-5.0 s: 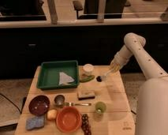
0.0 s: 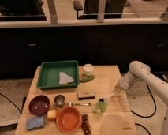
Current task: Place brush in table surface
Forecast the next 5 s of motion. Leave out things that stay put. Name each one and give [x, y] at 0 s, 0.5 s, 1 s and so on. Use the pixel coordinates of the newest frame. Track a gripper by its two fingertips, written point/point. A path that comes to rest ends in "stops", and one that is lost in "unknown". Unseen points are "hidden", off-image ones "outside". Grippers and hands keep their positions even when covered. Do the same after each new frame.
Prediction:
white dish brush with black bristles: [109, 97] [109, 98] [109, 98] [110, 99] [110, 99] [111, 100] [111, 100] [111, 100] [111, 100] [112, 98] [109, 98]
robot's right gripper: [114, 97]/[113, 95] [114, 97]/[113, 96] [114, 97]/[113, 96] [114, 98]/[113, 96] [115, 98]/[114, 97] [115, 98]/[114, 97] [116, 99]/[114, 97] [116, 99]/[114, 97] [118, 103]/[112, 93] [121, 105]/[111, 90] [121, 105]/[111, 90]

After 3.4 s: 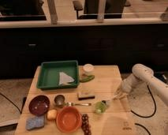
white dish brush with black bristles: [111, 100] [111, 100] [112, 99] [110, 98] stops
robot's right gripper: [116, 99]/[114, 97] [118, 102]/[113, 94] [121, 105]/[111, 90] stops

